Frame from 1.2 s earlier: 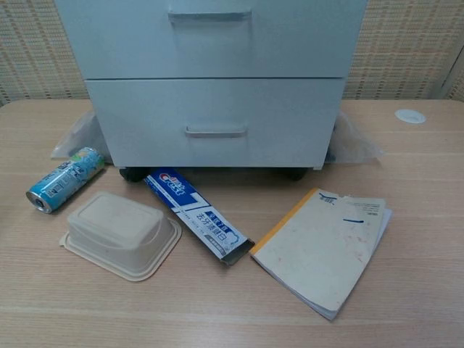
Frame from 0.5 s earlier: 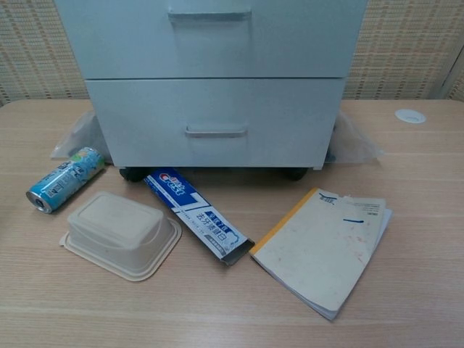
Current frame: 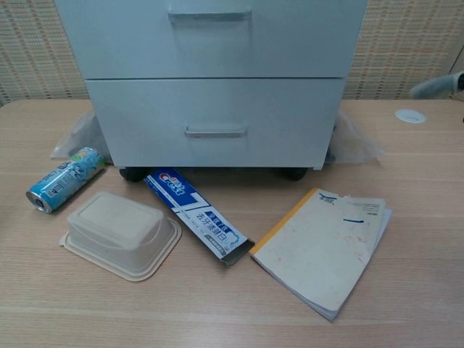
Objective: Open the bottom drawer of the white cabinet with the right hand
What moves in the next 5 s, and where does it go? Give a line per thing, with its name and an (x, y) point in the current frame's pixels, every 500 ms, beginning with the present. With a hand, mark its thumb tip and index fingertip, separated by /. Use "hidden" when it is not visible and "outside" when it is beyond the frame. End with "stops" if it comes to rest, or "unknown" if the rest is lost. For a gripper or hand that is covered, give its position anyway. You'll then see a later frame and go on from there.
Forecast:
white drawer with handle: (216, 122) (216, 122) (216, 122) (216, 122) (216, 122) (216, 122) (216, 125) (215, 133) (213, 144) (212, 154) (211, 161)
right robot hand: (463, 130)/(411, 93) (357, 146)/(309, 116) (296, 125)/(260, 125) (272, 128)/(249, 135) (259, 131)/(229, 130) (249, 133)/(221, 133) (249, 141)/(222, 137) (256, 155)/(224, 150) (267, 177)/(225, 170) (277, 202)/(226, 196) (279, 206)/(222, 199)

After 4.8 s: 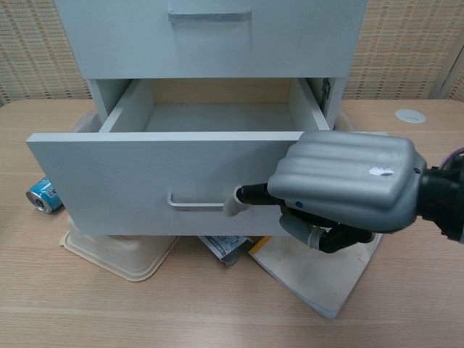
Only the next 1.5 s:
right robot hand: (281, 219)/(227, 214) (278, 186)/(215, 178) (428, 102)/(361, 95) outside

